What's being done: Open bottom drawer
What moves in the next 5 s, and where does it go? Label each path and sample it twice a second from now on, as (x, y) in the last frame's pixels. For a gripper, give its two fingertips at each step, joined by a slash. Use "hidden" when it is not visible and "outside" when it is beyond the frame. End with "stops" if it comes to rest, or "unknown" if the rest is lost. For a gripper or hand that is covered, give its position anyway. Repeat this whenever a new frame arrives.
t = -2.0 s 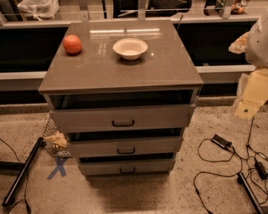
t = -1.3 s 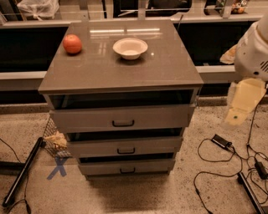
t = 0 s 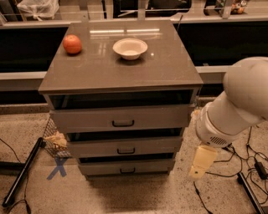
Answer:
robot gripper with yellow fingers: (192, 114)/(193, 178) (184, 130)/(186, 188) (184, 140)/(186, 199) (178, 145)/(183, 202) (169, 146)/(176, 200) (160, 145)/(167, 196) (156, 146)/(164, 195) (154, 147)/(159, 194) (152, 148)/(153, 193) stops

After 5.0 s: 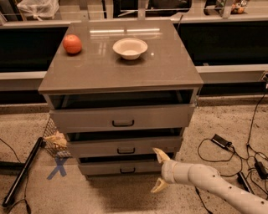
robot gripper with yellow fingers: (153, 149)/(152, 192) (157, 150)/(155, 192) (158, 151)/(157, 192) (158, 153)/(159, 192) (158, 154)/(160, 193) (157, 157)/(159, 194) (155, 158)/(157, 194) (153, 157)/(154, 192) (153, 155)/(153, 191) (152, 155)/(153, 186) (152, 155)/(151, 181)

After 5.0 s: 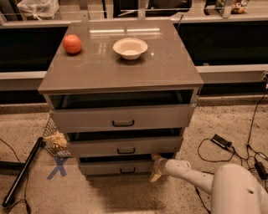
gray drawer with black handle: (127, 166) (127, 166) (127, 166) (127, 168) (127, 168) (127, 168) (127, 168) (127, 168) (127, 169) (127, 173) (127, 176)
robot gripper with yellow fingers: (152, 155)/(151, 181) (153, 156)/(151, 174) (154, 158)/(153, 171) (155, 160)/(154, 174) (155, 160)/(155, 177) (156, 157)/(157, 182) (157, 155)/(158, 186) (156, 160)/(158, 187) (157, 164)/(158, 187) (159, 171)/(159, 182) (160, 176)/(160, 186)

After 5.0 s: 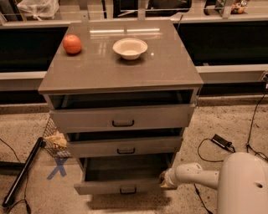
gray drawer with black handle: (127, 176) (127, 175) (127, 174) (127, 174) (127, 174) (127, 175) (127, 176) (127, 180) stops
robot gripper with yellow fingers: (160, 176)/(160, 186) (160, 173)/(160, 188) (161, 165)/(162, 197) (161, 164)/(163, 200) (160, 166)/(162, 202) (157, 174)/(159, 198) (157, 178)/(158, 194) (159, 186)/(160, 197) (162, 182)/(163, 199) (160, 176)/(162, 192) (159, 174)/(160, 183)

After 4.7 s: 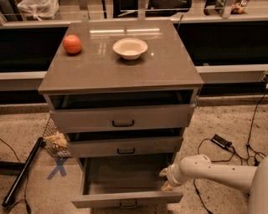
gray drawer with black handle: (127, 181) (127, 181) (127, 181) (127, 181) (127, 181) (127, 181) (127, 181) (127, 181) (127, 183) (127, 186) (127, 189)
robot gripper with yellow fingers: (160, 175)/(162, 189) (159, 173)/(160, 180) (157, 173)/(157, 176) (156, 175)/(156, 177) (157, 178)/(157, 181) (157, 180)/(157, 183) (155, 182)/(156, 185) (155, 184)/(156, 187) (158, 192)/(160, 194) (160, 197)/(162, 200) (161, 202)/(162, 205)

